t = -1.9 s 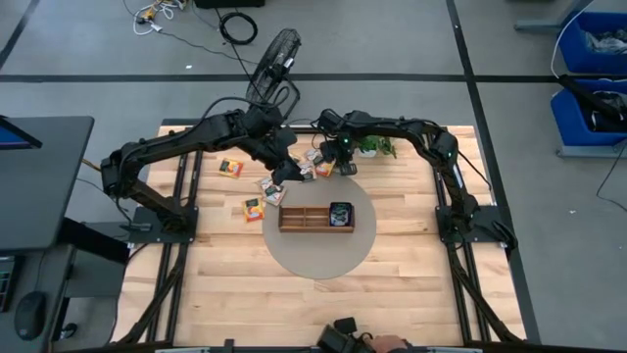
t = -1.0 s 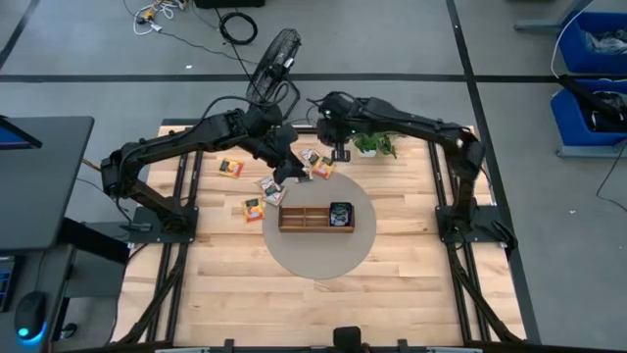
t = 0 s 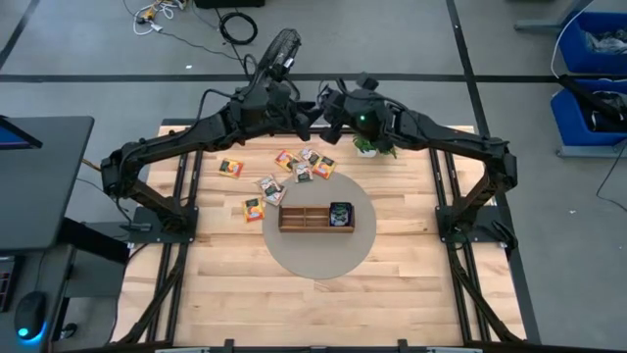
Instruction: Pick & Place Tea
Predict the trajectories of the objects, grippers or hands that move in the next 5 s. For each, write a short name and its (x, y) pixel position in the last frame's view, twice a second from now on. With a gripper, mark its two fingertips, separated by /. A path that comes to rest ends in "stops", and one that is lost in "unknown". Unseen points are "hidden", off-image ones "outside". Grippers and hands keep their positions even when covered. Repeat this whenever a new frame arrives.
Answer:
dark tea packet: hidden hidden hidden (314, 111) (308, 106) (306, 110) (303, 126) (300, 143) (295, 162) (291, 177) (292, 178)
robot's left gripper: (315, 104)/(323, 110) (313, 100)/(322, 112) (316, 104)/(324, 114) (316, 102)/(323, 110) (311, 98)/(319, 104) (313, 103)/(315, 105) (310, 112)/(310, 112) (290, 153)/(290, 153) (286, 179)/(286, 179) stops
robot's right gripper: (330, 94)/(330, 94) (330, 91)/(330, 91) (324, 92)/(324, 92) (326, 94)/(326, 94) (323, 97)/(323, 97) (322, 98)/(322, 97) (322, 107)/(324, 103) (327, 146)/(330, 130) (313, 174)/(312, 161) (292, 180)/(292, 168) (291, 180)/(292, 171)

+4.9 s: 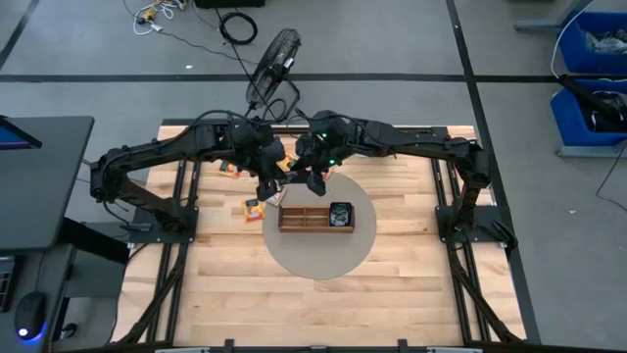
dark tea packet: (292, 177) (292, 178) (309, 155) (339, 128) (363, 106) (352, 118) (349, 118) (345, 133) (341, 153) (338, 161) (336, 163)
robot's left gripper: (285, 176)/(285, 177) (285, 175)/(285, 175) (284, 163)/(286, 170) (306, 108)/(311, 118) (337, 105)/(339, 114) (340, 104)/(342, 114) (341, 108)/(342, 110) (343, 119)/(343, 119) (337, 155)/(337, 155) stops
robot's right gripper: (291, 182)/(292, 171) (292, 175)/(292, 175) (317, 152)/(317, 152) (368, 111)/(368, 111) (370, 106)/(370, 106) (357, 117)/(357, 117) (354, 117)/(354, 117) (354, 123)/(355, 118) (358, 154)/(360, 141) (341, 159)/(342, 146) (340, 165)/(341, 154)

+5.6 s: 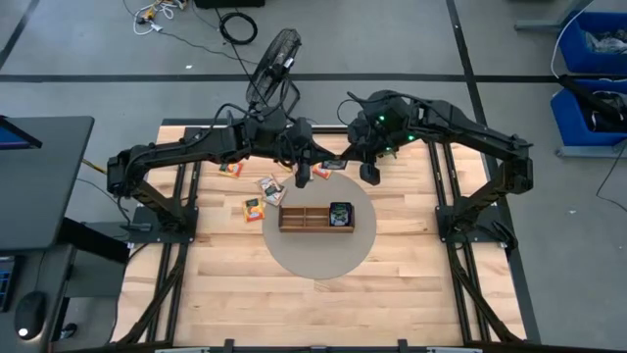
dark tea packet: (333, 164) (335, 186) (337, 209) (338, 211) stops
robot's left gripper: (333, 156)/(333, 156) (321, 136)/(322, 141) (312, 131)/(314, 136) (312, 131)/(314, 136) (312, 132)/(314, 136) (312, 132)/(314, 136) (308, 136)/(310, 140) stops
robot's right gripper: (341, 159)/(341, 158) (342, 172)/(342, 172) (342, 205)/(342, 205) (345, 210)/(345, 210) (347, 215)/(347, 215) (347, 217)/(347, 213) (341, 214)/(342, 206) (344, 214)/(344, 207) (344, 216)/(344, 210) stops

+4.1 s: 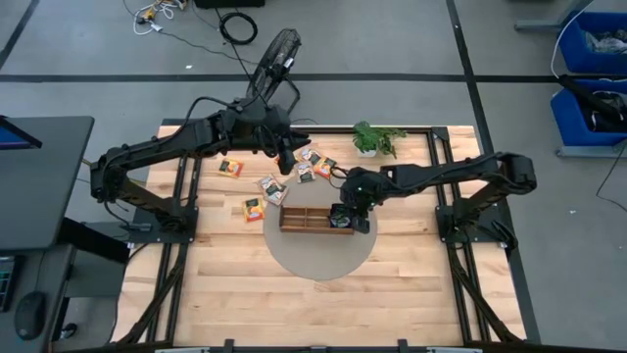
robot's left gripper: (308, 136)/(310, 141) (308, 136)/(310, 141) (307, 135)/(309, 140) (306, 133)/(308, 137) (307, 132)/(308, 137) (307, 132)/(308, 137) (278, 134)/(281, 137) (228, 147)/(245, 151) (221, 162)/(238, 162) (223, 167)/(239, 167) (226, 171)/(242, 171)
robot's right gripper: (344, 217)/(344, 210) (344, 214)/(344, 214) (343, 212)/(343, 212) (349, 216)/(349, 216) (346, 212)/(346, 212) (349, 218)/(350, 213) (355, 205)/(358, 197) (357, 197)/(361, 189) stops

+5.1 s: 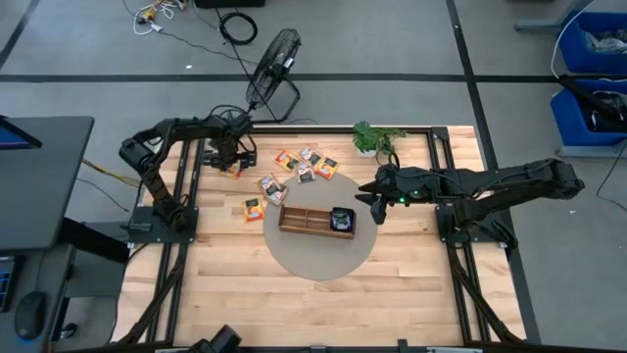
yellow-orange tea packet: (231, 169) (237, 166) (242, 164) (265, 153) (289, 142) (289, 143) (288, 144) (286, 143) (286, 142) (285, 142) (292, 132)
robot's left gripper: (227, 172)/(242, 172) (236, 173)/(240, 174) (248, 167)/(248, 167) (280, 148)/(281, 149) (289, 147)/(289, 149) (289, 149)/(289, 151) (287, 146)/(288, 148) (290, 147)/(290, 148) stops
robot's right gripper: (355, 197)/(358, 189) (355, 197)/(358, 189) (355, 195)/(358, 188) (347, 177)/(350, 171) (338, 150)/(341, 146) (304, 139)/(309, 134) (295, 139)/(300, 135) (289, 143)/(295, 137) (292, 139)/(292, 139) (292, 138)/(292, 138) (298, 125)/(298, 125)

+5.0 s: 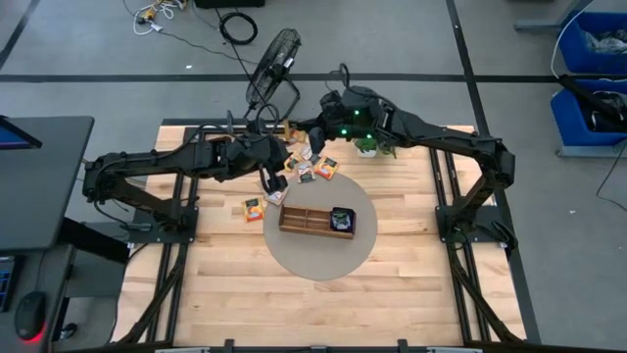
yellow-orange tea packet: (292, 132) (303, 141) (314, 149) (320, 154) (321, 155) (322, 155) (322, 167) (319, 195) (315, 204) (317, 212) (317, 216)
robot's left gripper: (288, 143)/(292, 152) (300, 138)/(307, 152) (305, 118)/(308, 129) (311, 134)/(312, 145) (314, 139)/(314, 151) (313, 150)/(313, 150) (310, 159)/(310, 160) (315, 189)/(315, 189) (311, 199)/(311, 199) (315, 206)/(315, 206) (316, 210)/(316, 210)
robot's right gripper: (298, 125)/(298, 125) (321, 121)/(321, 121) (329, 142)/(329, 142) (322, 149)/(322, 149) (322, 149)/(322, 149) (322, 149)/(322, 149) (326, 150)/(326, 146) (332, 159)/(334, 149) (333, 160)/(335, 150) stops

